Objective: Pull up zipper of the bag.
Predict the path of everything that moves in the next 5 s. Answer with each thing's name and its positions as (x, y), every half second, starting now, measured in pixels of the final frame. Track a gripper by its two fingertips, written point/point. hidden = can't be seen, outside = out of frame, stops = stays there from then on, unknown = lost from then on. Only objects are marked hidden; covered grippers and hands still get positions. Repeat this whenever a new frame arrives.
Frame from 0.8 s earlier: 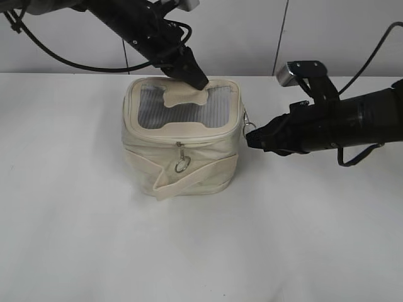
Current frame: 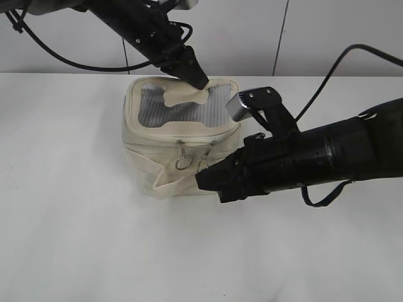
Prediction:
metal zipper pull with ring: (205, 159) hidden (184, 156) stops
robot's left gripper: (204, 83)/(205, 84) (206, 83)/(207, 84) (179, 42)/(188, 43) (97, 45)/(109, 48) outside outside stops
robot's right gripper: (197, 183)/(198, 183) (152, 164)/(154, 164) (224, 171)/(247, 167) (314, 174)/(345, 173) (393, 202)/outside outside stops

